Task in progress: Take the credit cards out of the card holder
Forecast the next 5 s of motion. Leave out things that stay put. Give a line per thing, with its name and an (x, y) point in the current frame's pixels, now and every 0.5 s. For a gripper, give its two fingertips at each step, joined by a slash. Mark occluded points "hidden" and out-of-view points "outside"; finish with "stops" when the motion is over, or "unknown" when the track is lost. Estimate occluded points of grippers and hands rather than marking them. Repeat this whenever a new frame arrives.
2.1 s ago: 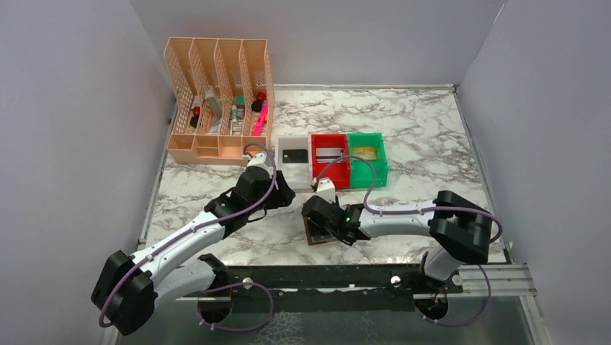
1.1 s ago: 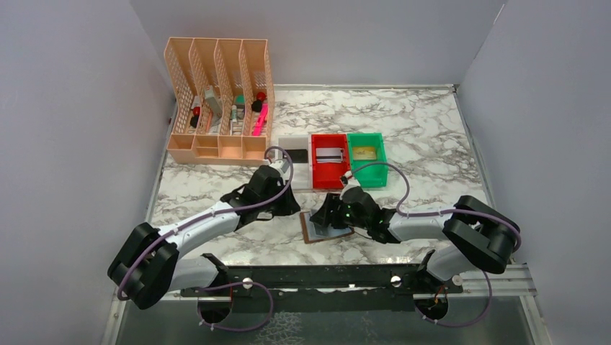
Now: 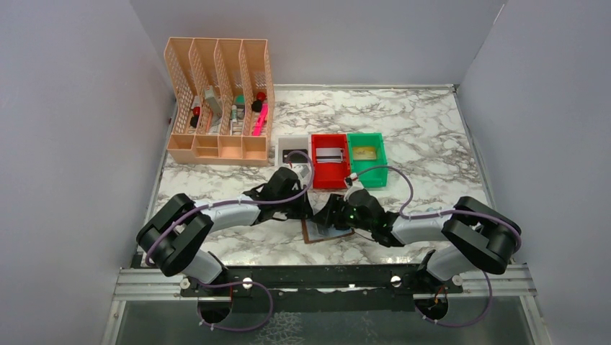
robot's left gripper: (316, 216)/(316, 216) (324, 218)/(324, 218) (332, 217)/(332, 217) (327, 213)/(328, 213) (316, 209)/(325, 210) (320, 217)/(328, 217) (322, 224)/(329, 224) (326, 225)/(330, 225) (328, 225)/(329, 225) stops
robot's right gripper: (312, 220)/(324, 221) (314, 223)/(330, 223) (337, 215)/(349, 216) (337, 217)/(346, 217) (335, 218)/(344, 217) (335, 221)/(343, 221) (333, 223)/(340, 224) (333, 223)/(340, 224) (333, 223)/(340, 224) (332, 222)/(342, 223) (328, 220)/(342, 219)

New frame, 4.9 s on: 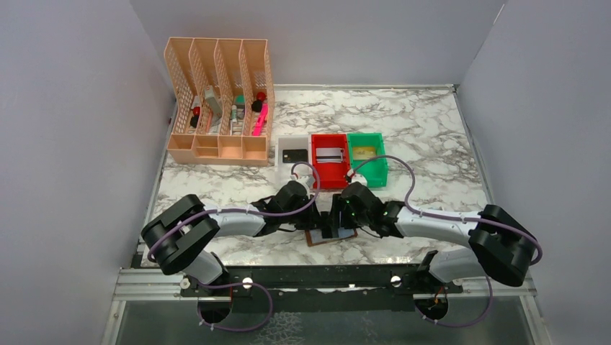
black credit card: (327, 225) (325, 225) (319, 220) (311, 214) (298, 206) (286, 199) (280, 197) (279, 199) (284, 201) (287, 200) (290, 199)
robot's left gripper: (324, 225)/(325, 225) (321, 224)/(322, 224) (315, 220)/(315, 220) (311, 212)/(311, 212) (304, 207)/(304, 207) (284, 199)/(284, 199) (278, 198)/(278, 198) (278, 201)/(278, 201) (283, 202)/(283, 202) stops
robot's right gripper: (328, 220)/(342, 219) (331, 218)/(343, 217) (335, 213)/(348, 212) (337, 213)/(351, 213) (326, 209)/(344, 209) (317, 206)/(335, 203) (308, 212)/(324, 206) (301, 219)/(313, 211) (305, 207)/(320, 200) (302, 216)/(316, 209) (302, 215)/(317, 207)

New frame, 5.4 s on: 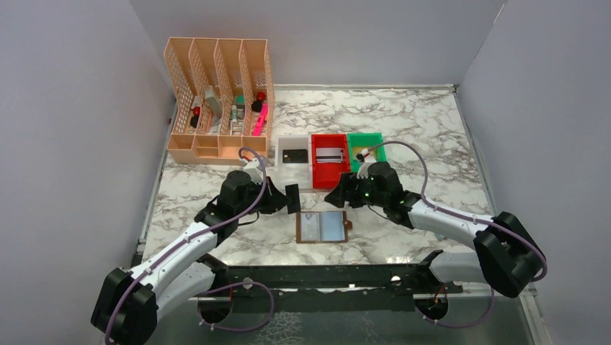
black credit card: (293, 198) (301, 199) (308, 201) (312, 197) (314, 191) (316, 185) (305, 164) (295, 156) (291, 156) hidden hidden
robot's left gripper: (290, 199)/(290, 199) (303, 201)/(303, 201) (306, 202)/(306, 202) (305, 201)/(307, 202) (281, 186)/(299, 186) (244, 180)/(270, 177) (227, 181)/(256, 177) (217, 180)/(247, 174) stops
robot's right gripper: (325, 199)/(338, 197) (317, 198)/(322, 196) (315, 203)/(316, 202) (315, 202)/(315, 202) (320, 201)/(320, 201) (321, 188)/(321, 188) (307, 166)/(307, 166) (294, 151)/(294, 151) stops

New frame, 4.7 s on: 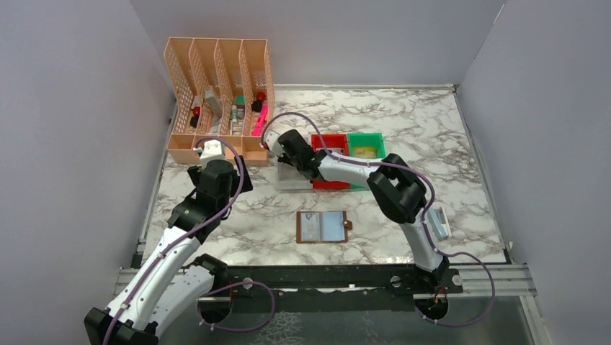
robot's right gripper: (297, 153)/(298, 150) (295, 157)/(299, 148) (293, 158)/(299, 149) (293, 160)/(302, 150) (309, 187)/(321, 180) (303, 221)/(316, 215) (307, 225)/(320, 221) (306, 223)/(312, 221) (307, 221)/(308, 221) (302, 223)/(316, 218) (305, 222)/(309, 221)

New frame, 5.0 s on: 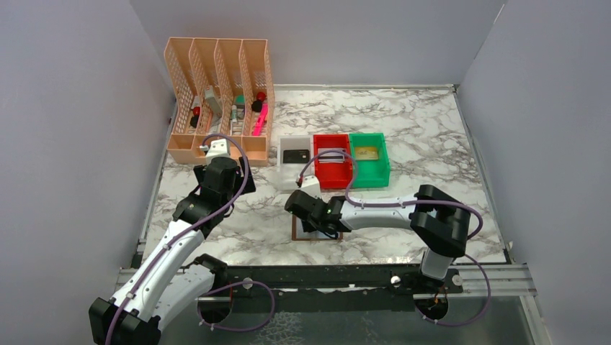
robot's left gripper: (219, 182)/(247, 176) (220, 182)/(248, 176) (220, 182)/(248, 176) (220, 182)/(248, 176) (220, 182)/(248, 177) (220, 182)/(248, 177) (220, 182)/(248, 177) (220, 182)/(248, 177) (220, 182)/(249, 177) (231, 183)/(257, 180) (268, 201)/(283, 198)
robot's right gripper: (305, 222)/(309, 221) (303, 222)/(303, 222) (293, 221)/(308, 215) (294, 225)/(311, 219) (296, 224)/(310, 220) (295, 223)/(310, 219) (292, 223)/(311, 218) (295, 224)/(309, 219) (294, 222)/(308, 219) (291, 222)/(306, 219) (295, 217)/(309, 214)

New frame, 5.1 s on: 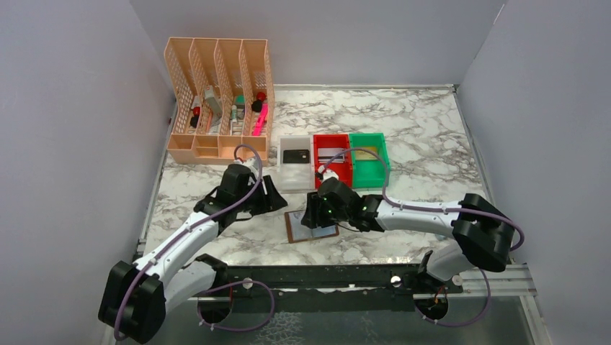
robot's left gripper: (275, 206)/(287, 203) (294, 220)/(299, 220) (292, 227)/(296, 226) (294, 230)/(295, 230) (295, 230)/(295, 230) (298, 225)/(301, 224) (304, 221)/(309, 221) (310, 220)/(316, 220) (295, 224)/(304, 223) (295, 227)/(303, 226) (298, 230)/(304, 230)

